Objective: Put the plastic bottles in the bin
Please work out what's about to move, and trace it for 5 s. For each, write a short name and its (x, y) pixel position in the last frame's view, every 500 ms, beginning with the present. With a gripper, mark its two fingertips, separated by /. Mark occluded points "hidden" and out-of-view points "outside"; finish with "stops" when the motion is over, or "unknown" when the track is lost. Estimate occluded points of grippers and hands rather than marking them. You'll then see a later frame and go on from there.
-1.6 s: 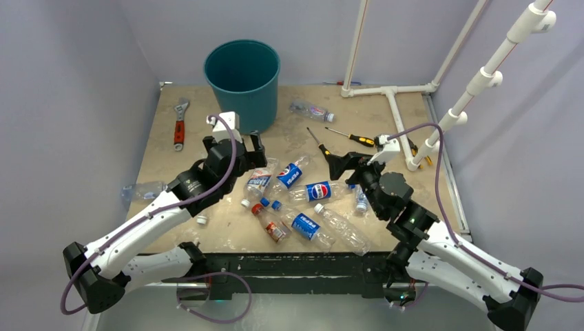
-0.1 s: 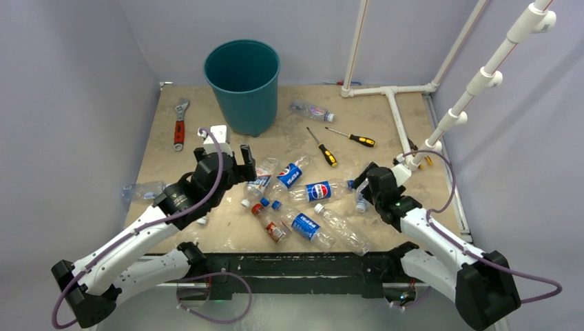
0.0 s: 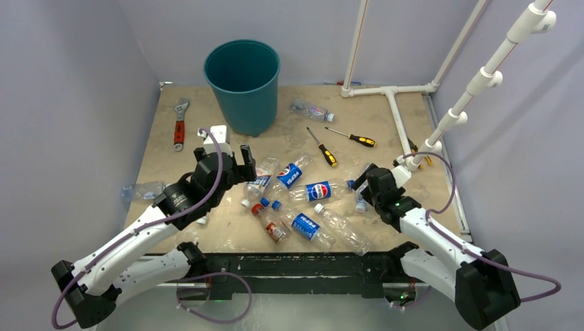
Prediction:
crumpled clear bottle with pale label: (362, 190) (362, 181) (361, 173) (360, 164) (313, 161) (300, 161) (297, 169) (295, 173) (287, 168) (266, 150) (259, 136)
robot's left gripper: (224, 161)/(254, 160) (226, 162)/(255, 162) (228, 162)/(256, 162) (229, 162)/(257, 162) (235, 158)/(262, 158) (261, 151)/(283, 160) (280, 153)/(297, 162) (291, 159)/(295, 162) (284, 157)/(289, 160) (247, 138)/(251, 140) (234, 122)/(234, 126)
robot's right gripper: (357, 181)/(375, 196) (355, 187)/(371, 200) (353, 184)/(366, 194) (353, 171)/(367, 178) (316, 177)/(327, 168) (307, 185)/(315, 172) (305, 189)/(312, 175) (302, 192)/(309, 178) (300, 192)/(314, 171) (309, 173)/(317, 156) (311, 163)/(306, 144)

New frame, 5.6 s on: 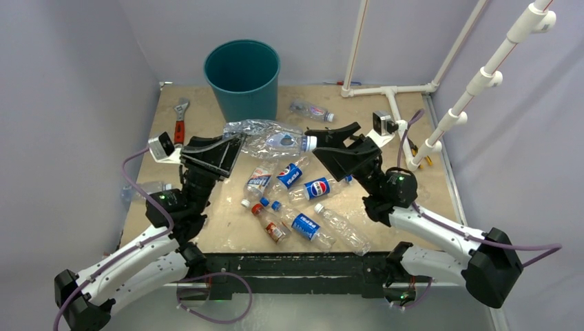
crumpled clear bottle with pale label: (269, 140) (267, 141) (275, 138) (300, 145) (298, 165) (293, 168) (290, 165) (288, 163) (282, 128) (246, 52) (233, 51)
robot's left gripper: (245, 127)/(244, 131) (247, 129)/(245, 134) (252, 128)/(260, 139) (243, 112)/(271, 134) (279, 142)/(290, 179) (293, 148)/(299, 185) (296, 146)/(304, 178) (301, 155)/(305, 168) (291, 122)/(298, 130) (231, 28)/(241, 28) (229, 37)/(237, 36)
robot's right gripper: (315, 147)/(307, 131) (305, 138)/(302, 132) (308, 135)/(308, 129) (320, 131)/(328, 127) (314, 152)/(321, 146) (304, 157)/(309, 150) (298, 154)/(303, 147) (295, 151)/(299, 143) (328, 153)/(350, 135) (328, 172)/(347, 161) (332, 171)/(352, 161)

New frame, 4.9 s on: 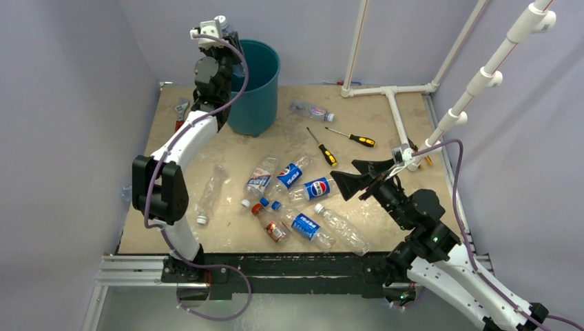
crumpled clear bottle with pale label: (231, 48) (238, 59) hidden hidden hidden hidden hidden hidden hidden hidden hidden
robot's left gripper: (227, 33)/(235, 32) (233, 48)/(245, 47) (214, 40)/(244, 36) (203, 118)/(230, 108) (224, 166)/(249, 160) (236, 162)/(265, 162) (237, 164)/(265, 164) (239, 166)/(266, 166) (240, 166)/(267, 167) (245, 168)/(271, 170) (245, 169)/(272, 170)
robot's right gripper: (332, 170)/(352, 160) (332, 171)/(353, 162) (334, 167)/(355, 161) (323, 166)/(343, 162) (316, 175)/(338, 172) (319, 167)/(343, 167) (335, 163)/(354, 169) (335, 177)/(350, 188) (332, 175)/(349, 182) (313, 211)/(332, 210) (314, 213)/(335, 211)

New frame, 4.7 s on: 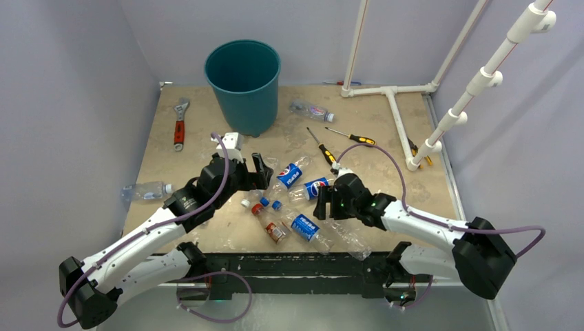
clear unlabelled bottle with white cap: (345, 233) (345, 233) (342, 237) (335, 225) (326, 209) (317, 185) (308, 178) (302, 179) (299, 178) (296, 169) (292, 160)
robot's left gripper: (245, 169)/(272, 170) (245, 168)/(272, 170) (246, 169)/(272, 170) (246, 169)/(272, 170) (250, 167)/(276, 169) (276, 157)/(294, 168) (295, 167)/(305, 185) (298, 164)/(308, 182) (303, 166)/(307, 176) (299, 164)/(302, 173) (292, 145)/(296, 156)
robot's right gripper: (314, 213)/(334, 211) (312, 215)/(334, 211) (321, 216)/(336, 214) (323, 205)/(335, 204) (316, 182)/(328, 182) (309, 156)/(319, 155) (303, 148)/(311, 145) (294, 152)/(301, 148) (292, 152)/(298, 147) (298, 158)/(312, 145) (299, 185)/(309, 162)

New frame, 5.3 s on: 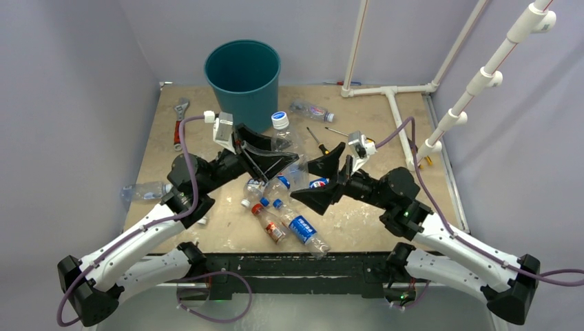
clear unlabelled bottle with white cap: (289, 154) (292, 152) (294, 150) (295, 150) (297, 150) (305, 151) (311, 153) (308, 152) (286, 146) (263, 138) (235, 112)
robot's left gripper: (293, 142)/(297, 153) (292, 140)/(297, 152) (272, 110)/(287, 132) (285, 102)/(303, 118) (291, 111)/(299, 117) (297, 114)/(307, 124) (306, 122)/(313, 127) (308, 122)/(314, 127) (304, 119)/(309, 124) (247, 108)/(255, 112) (229, 81)/(241, 83)
robot's right gripper: (291, 191)/(298, 166) (285, 186)/(290, 169) (290, 187)/(295, 169) (289, 186)/(296, 169) (289, 185)/(296, 169) (298, 183)/(309, 166) (303, 181)/(316, 165) (302, 181)/(315, 165) (297, 188)/(313, 165) (296, 195)/(305, 166) (293, 174)/(307, 155)

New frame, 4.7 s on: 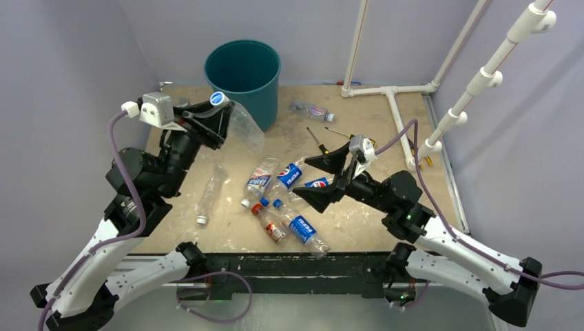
clear unlabelled bottle with white cap: (240, 124) (230, 101) (230, 72) (242, 47) (253, 50) hidden hidden hidden hidden hidden hidden
robot's left gripper: (223, 97)/(234, 100) (220, 76)/(233, 78) (225, 42)/(238, 43) (229, 11)/(242, 11) (246, 26)/(256, 26) (252, 48)/(269, 49) (229, 52)/(259, 50) (199, 146)/(226, 136) (222, 173)/(245, 164) (228, 178)/(250, 170) (230, 177)/(251, 170)
robot's right gripper: (294, 187)/(305, 159) (289, 170)/(306, 155) (307, 174)/(322, 160) (325, 183)/(338, 170) (322, 187)/(336, 176) (323, 188)/(338, 178) (330, 181)/(348, 174) (331, 176)/(354, 180) (346, 175)/(363, 187) (351, 174)/(360, 189) (351, 168)/(357, 183)

